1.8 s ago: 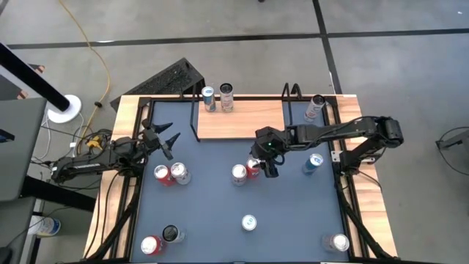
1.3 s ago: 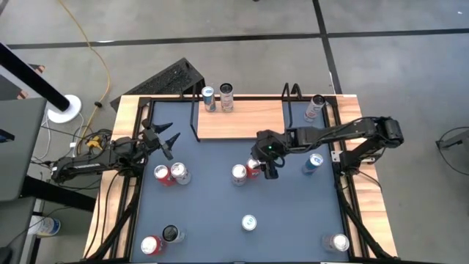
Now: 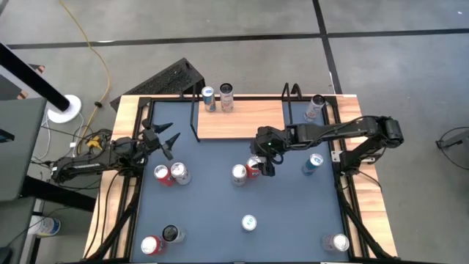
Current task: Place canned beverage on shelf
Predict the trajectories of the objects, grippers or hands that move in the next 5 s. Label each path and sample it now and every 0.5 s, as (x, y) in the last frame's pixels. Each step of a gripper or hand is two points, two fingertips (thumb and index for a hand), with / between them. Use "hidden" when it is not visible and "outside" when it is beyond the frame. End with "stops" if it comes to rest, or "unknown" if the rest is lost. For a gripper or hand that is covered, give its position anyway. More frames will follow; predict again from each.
red Fanta can: (253, 168) (253, 169) (251, 166) (248, 143) (247, 106) (245, 102) (248, 100) (248, 100) (249, 100) hidden (251, 100)
robot's right gripper: (251, 167)/(250, 149) (253, 175)/(251, 156) (253, 176)/(251, 159) (245, 148)/(247, 135) (248, 110)/(253, 100) (245, 105)/(250, 95) (247, 106)/(251, 96) (246, 106)/(253, 92) (242, 97)/(248, 82) (238, 149)/(234, 131) (232, 175)/(233, 155)

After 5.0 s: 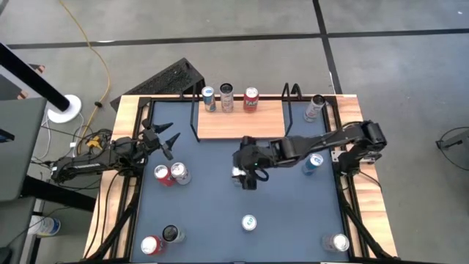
silver soda can: (239, 175) (239, 175) hidden hidden (260, 131) (269, 107) (269, 101) stops
robot's right gripper: (232, 175)/(233, 155) (233, 175)/(241, 159) (234, 180)/(241, 164) (243, 172)/(246, 160) (259, 134)/(261, 121) (267, 110)/(270, 99) (267, 102)/(269, 91) (268, 102)/(270, 92) stops

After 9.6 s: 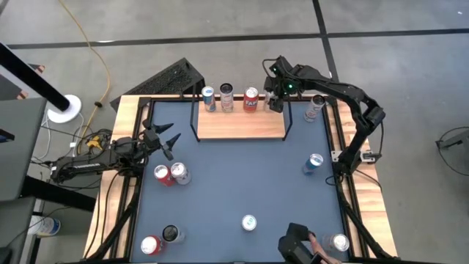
slim blue Red Bull can: (312, 164) (312, 164) (312, 164) (312, 164) hidden hidden hidden hidden hidden hidden (288, 156)
human hand: (301, 244)/(310, 233) (299, 245)/(309, 235) (309, 263)/(320, 257) outside outside outside outside outside outside outside outside
robot's right gripper: (268, 104)/(272, 90) (268, 106)/(272, 90) (270, 104)/(276, 88) (279, 137)/(285, 119) (285, 168)/(296, 150) (287, 175)/(299, 158) (301, 161)/(319, 151) (312, 161)/(330, 151) (310, 165)/(325, 156) (313, 163)/(321, 159) (289, 158)/(296, 152)

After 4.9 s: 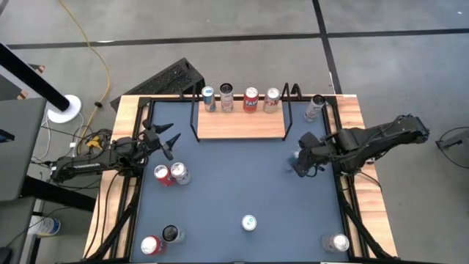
slim blue Red Bull can: (296, 161) (254, 136) (229, 122) (223, 117) (222, 116) (230, 120) stops
robot's right gripper: (296, 160)/(304, 154) (258, 137)/(264, 129) (234, 120)/(237, 112) (229, 110)/(231, 102) (225, 118)/(225, 109) (232, 120)/(232, 110) (233, 121)/(233, 110) (233, 120)/(233, 109) (230, 118)/(231, 107) (230, 120)/(231, 107) (231, 118)/(231, 103)

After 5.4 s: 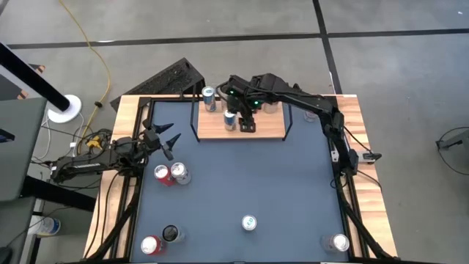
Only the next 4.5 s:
slim blue Red Bull can: (229, 119) (229, 119) (229, 119) (229, 119) (227, 118) (224, 117) (220, 116) (216, 115) (213, 115) (210, 115)
robot's right gripper: (240, 123)/(241, 109) (256, 134)/(256, 128) (244, 130)/(244, 130) (239, 121)/(239, 121) (235, 119)/(235, 119) (229, 118)/(229, 118) (220, 117)/(220, 117) (222, 115)/(222, 115) (220, 112)/(220, 112) (216, 109)/(216, 109)

